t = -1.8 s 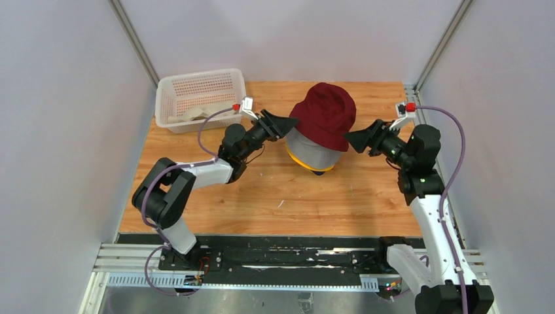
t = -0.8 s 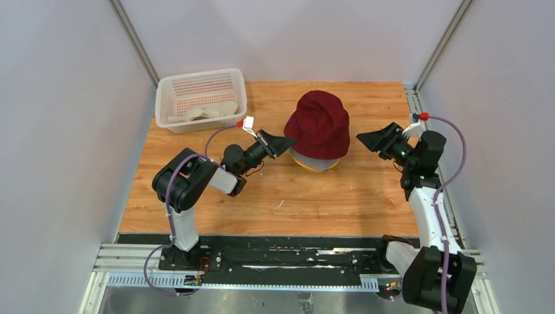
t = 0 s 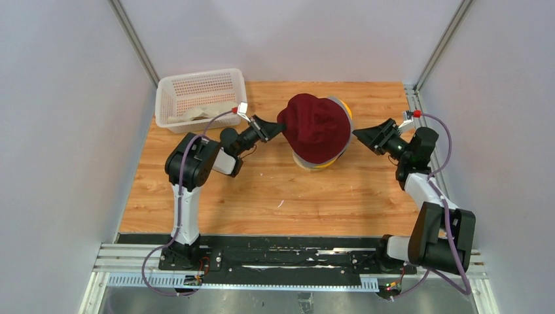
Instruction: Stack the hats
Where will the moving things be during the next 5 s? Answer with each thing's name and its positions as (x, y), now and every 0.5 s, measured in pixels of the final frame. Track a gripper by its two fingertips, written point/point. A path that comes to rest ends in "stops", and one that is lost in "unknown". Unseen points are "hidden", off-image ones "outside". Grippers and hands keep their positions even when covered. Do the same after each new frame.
maroon bucket hat: (315, 128) (317, 126) (317, 126) (316, 126) (314, 125) (313, 126) (315, 129) (320, 133) (322, 135) stops
robot's left gripper: (286, 124)/(286, 124) (290, 115)/(290, 115) (291, 115)/(291, 115) (291, 115)/(291, 115) (291, 116)/(291, 116) (290, 119)/(290, 119) (289, 125)/(289, 125) (295, 130)/(295, 130) (295, 137)/(295, 137) (294, 140)/(294, 140) (302, 149)/(302, 149)
robot's right gripper: (354, 131)/(358, 136) (354, 129)/(357, 133) (347, 133)/(350, 137) (344, 134)/(346, 138) (337, 133)/(337, 137) (337, 132)/(337, 132) (340, 134)/(340, 134) (352, 136)/(353, 136) (352, 134)/(352, 134) (352, 132)/(352, 132) (350, 127)/(351, 127)

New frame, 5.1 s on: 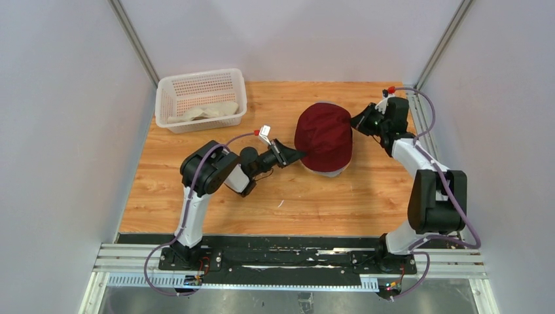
cream bucket hat: (203, 112) (203, 112) (203, 112) (203, 112) (203, 112) (203, 112) (203, 112) (234, 101) (267, 95) (285, 120) (289, 123)
robot's left gripper: (306, 154)/(306, 154) (313, 159)/(313, 159) (294, 172)/(295, 171) (267, 120)/(282, 119) (206, 99)/(227, 92) (190, 114)/(208, 107) (200, 113)/(201, 113) (195, 68)/(195, 68) (243, 88)/(243, 88) (266, 105)/(266, 105) (274, 109)/(274, 109)
robot's right gripper: (348, 121)/(349, 122) (340, 111)/(340, 111) (339, 106)/(346, 109) (374, 97)/(389, 101) (361, 103)/(375, 104) (358, 105)/(371, 106) (356, 106)/(369, 106) (350, 107)/(363, 107) (343, 108)/(353, 107) (330, 113)/(334, 112) (315, 118)/(319, 117)

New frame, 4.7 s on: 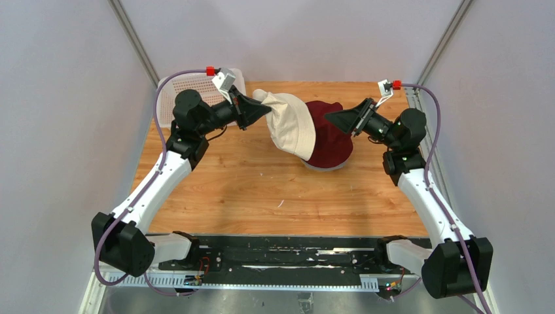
cream bucket hat: (289, 123) (289, 123) (290, 123) (290, 125) (289, 122) (260, 123) (275, 117) (295, 115) (317, 118) (322, 123) (322, 125)
robot's left gripper: (271, 108)/(271, 108) (274, 109)/(274, 109) (274, 109)/(274, 109) (276, 110)/(276, 110) (272, 106)/(273, 106) (232, 95)/(239, 96) (231, 96)/(242, 98) (232, 95)/(244, 97) (236, 96)/(247, 98) (244, 107)/(254, 109) (270, 119)/(278, 122)
robot's right gripper: (325, 114)/(329, 113) (313, 119)/(316, 118) (307, 120)/(310, 120) (305, 120)/(307, 120) (305, 112)/(305, 112) (277, 103)/(277, 103) (282, 94)/(282, 94) (316, 89)/(316, 89) (350, 100)/(350, 100) (356, 119)/(356, 120) (354, 132)/(354, 132)

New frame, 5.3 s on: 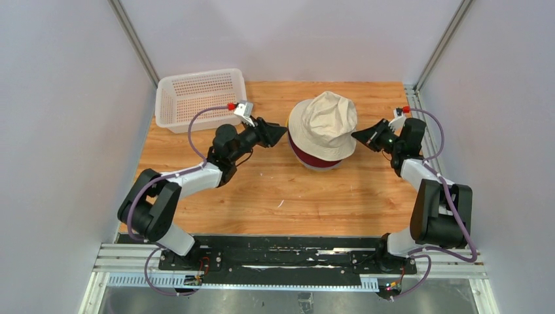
yellow bucket hat: (318, 136) (318, 136) (318, 136) (318, 136) (318, 136) (318, 136) (317, 135) (317, 134) (313, 133) (309, 132) (307, 133)
robot's left gripper: (279, 126)/(287, 128) (287, 127)/(293, 129) (289, 129)/(295, 130) (290, 129)/(296, 130) (299, 128)/(299, 128) (293, 134)/(293, 134) (293, 137)/(293, 137) (292, 135)/(292, 135) (297, 146)/(297, 146) (304, 150)/(304, 150) (280, 159)/(285, 159)
robot's right gripper: (354, 134)/(354, 134) (354, 134)/(354, 135) (353, 134)/(354, 135) (354, 135)/(354, 135) (354, 136)/(354, 136) (354, 134)/(355, 135) (349, 134)/(349, 134) (347, 134)/(348, 134) (342, 118)/(343, 119) (330, 104)/(331, 104) (348, 93)/(356, 97)

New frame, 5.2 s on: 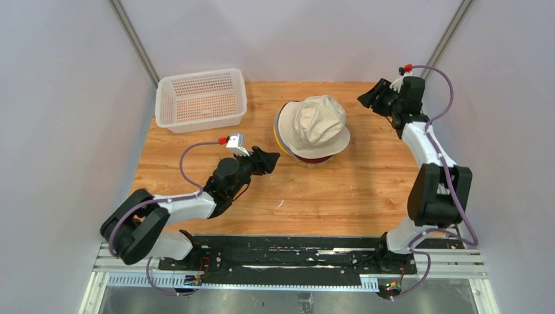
robot's left gripper: (267, 153)/(279, 153) (262, 109)/(274, 108) (280, 110)/(287, 109) (282, 113)/(288, 113) (282, 113)/(289, 113) (282, 114)/(289, 114) (286, 114)/(286, 114) (283, 117)/(283, 117) (282, 121)/(282, 121) stops
robot's right gripper: (359, 98)/(367, 103) (356, 125)/(365, 129) (354, 138)/(362, 142) (353, 139)/(361, 143) (352, 139)/(360, 143) (352, 139)/(360, 143) (353, 139)/(360, 143) (348, 139)/(354, 144) (345, 135)/(349, 140) (342, 130)/(344, 134) (342, 131)/(342, 132)

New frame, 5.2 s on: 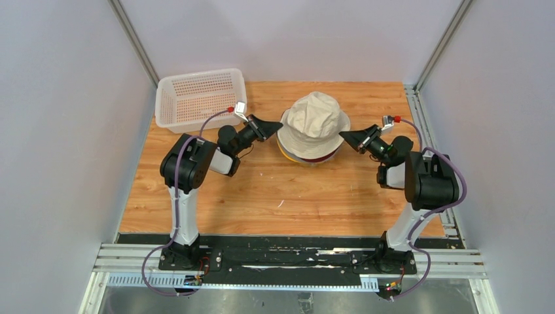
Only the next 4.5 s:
robot's left gripper: (281, 124)/(281, 124) (281, 126)/(281, 126) (281, 126)/(281, 126) (285, 113)/(285, 113) (286, 103)/(289, 101) (260, 102)/(265, 100) (267, 122)/(272, 121) (272, 126)/(276, 124) (276, 126)/(279, 125) (281, 124)/(281, 124)
robot's right gripper: (341, 132)/(341, 133) (341, 133)/(341, 134) (340, 135)/(340, 135) (328, 141)/(328, 141) (321, 149)/(322, 152) (339, 129)/(349, 132) (345, 129)/(354, 135) (347, 121)/(355, 127) (348, 119)/(355, 125) (350, 118)/(356, 123)

